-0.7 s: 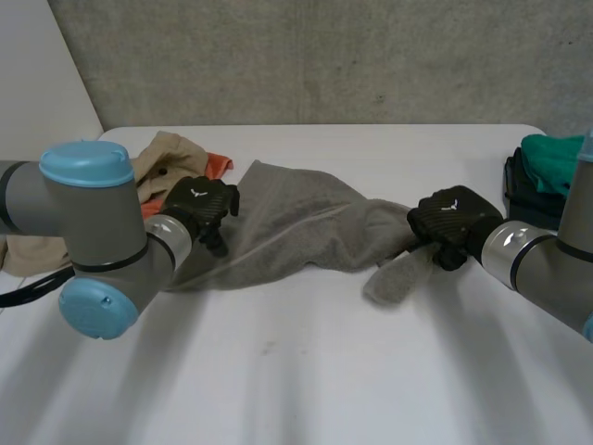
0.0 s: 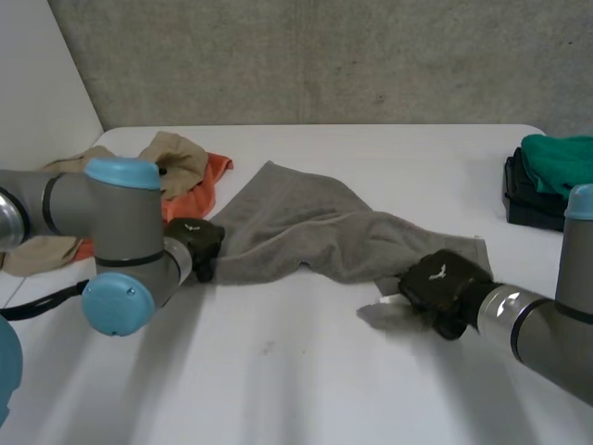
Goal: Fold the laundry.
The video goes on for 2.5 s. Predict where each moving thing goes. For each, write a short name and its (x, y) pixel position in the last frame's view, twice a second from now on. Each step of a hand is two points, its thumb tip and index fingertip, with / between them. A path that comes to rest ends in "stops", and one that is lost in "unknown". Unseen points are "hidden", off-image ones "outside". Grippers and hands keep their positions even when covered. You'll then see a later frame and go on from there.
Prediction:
gray towel: (326, 237) (361, 260) (296, 206) (285, 111) (318, 196) (351, 280)
left robot hand: (205, 278)/(215, 258) (211, 137)/(222, 115) (184, 78)/(196, 54) (154, 69)/(167, 48) (162, 197)/(178, 177) (171, 325)/(189, 306)
right robot hand: (423, 313)/(403, 293) (437, 255)/(400, 172) (431, 209)/(423, 185) (490, 128)/(481, 106) (520, 235)/(507, 216) (550, 342)/(533, 326)

